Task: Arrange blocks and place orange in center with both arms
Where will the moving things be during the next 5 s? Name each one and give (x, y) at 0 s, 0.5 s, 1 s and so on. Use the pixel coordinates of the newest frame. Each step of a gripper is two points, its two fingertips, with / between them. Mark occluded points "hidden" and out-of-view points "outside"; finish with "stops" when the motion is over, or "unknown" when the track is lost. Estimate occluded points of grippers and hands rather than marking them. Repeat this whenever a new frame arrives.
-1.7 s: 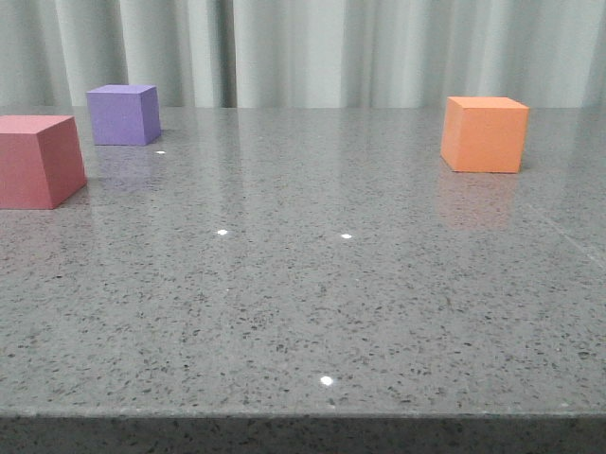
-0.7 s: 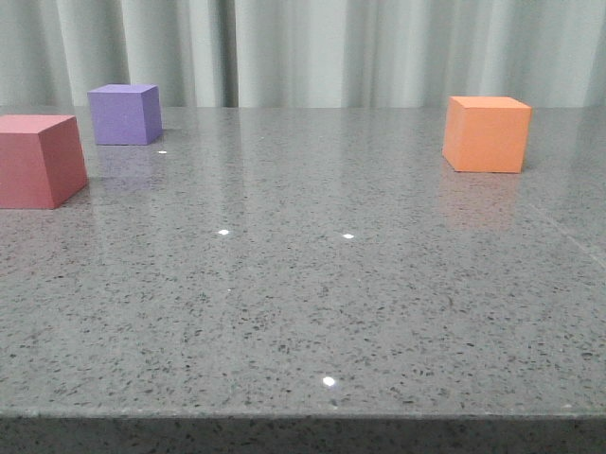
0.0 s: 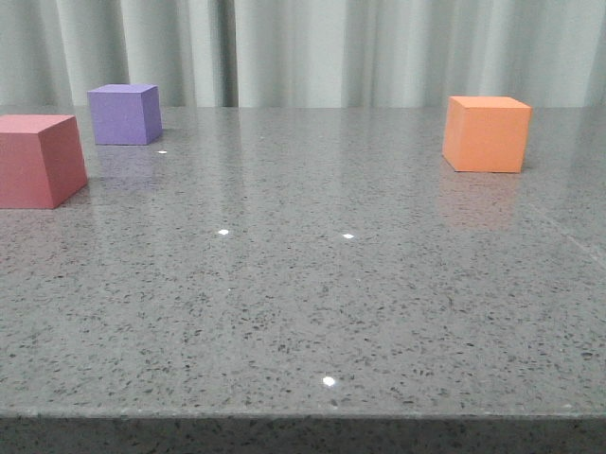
orange block: (486, 133) (486, 133) (486, 133) (486, 133) (481, 122) (470, 93) (333, 50) (266, 107) (247, 129) (244, 132) (241, 135)
right gripper: outside outside outside (474, 64)/(574, 69) (441, 97)/(528, 93) (433, 97)/(513, 82) (294, 56)/(370, 50) (230, 112)/(299, 115) (213, 132)/(281, 138) (204, 122)/(281, 131) (208, 70)/(300, 78)

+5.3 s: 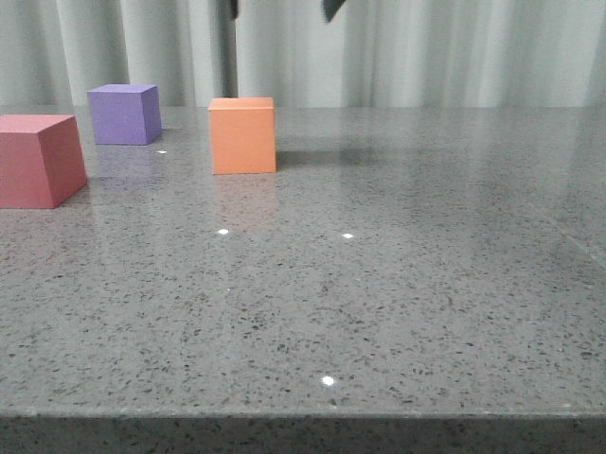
right gripper: (234, 19)/(328, 22) outside (465, 14)/(557, 0) outside outside outside outside outside outside outside outside

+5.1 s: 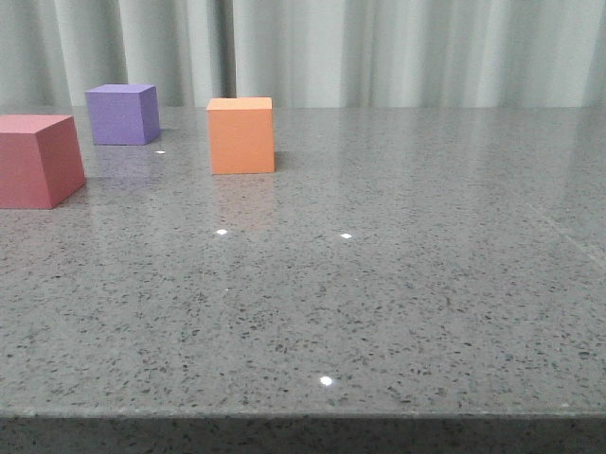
orange block: (241, 135) (241, 135) (241, 135) (241, 135) (241, 135) (241, 134) (241, 127) (195, 24) (95, 35) (69, 78) (84, 118)
left gripper: outside outside outside outside (192, 73)/(291, 78) (201, 112)/(291, 120) (208, 124)/(280, 133) (155, 16)/(234, 32) (49, 27)/(133, 43) (22, 70)/(106, 87) (42, 112)/(119, 129)

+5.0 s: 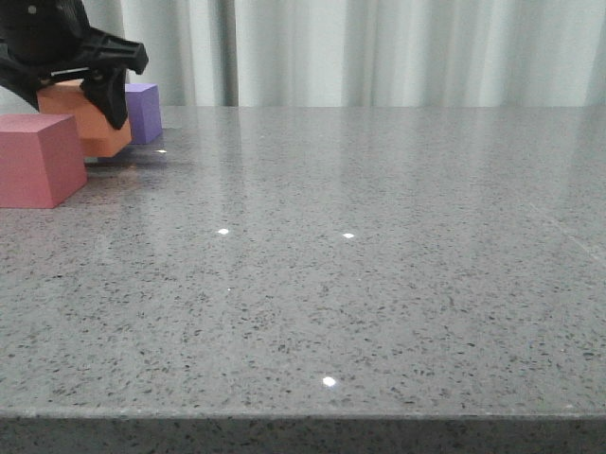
orange block: (84, 118) (86, 129) stops
left gripper: (42, 112)/(119, 129) (40, 119)/(123, 137) (25, 83)/(119, 98) (10, 29)/(106, 37) outside outside outside outside outside outside outside

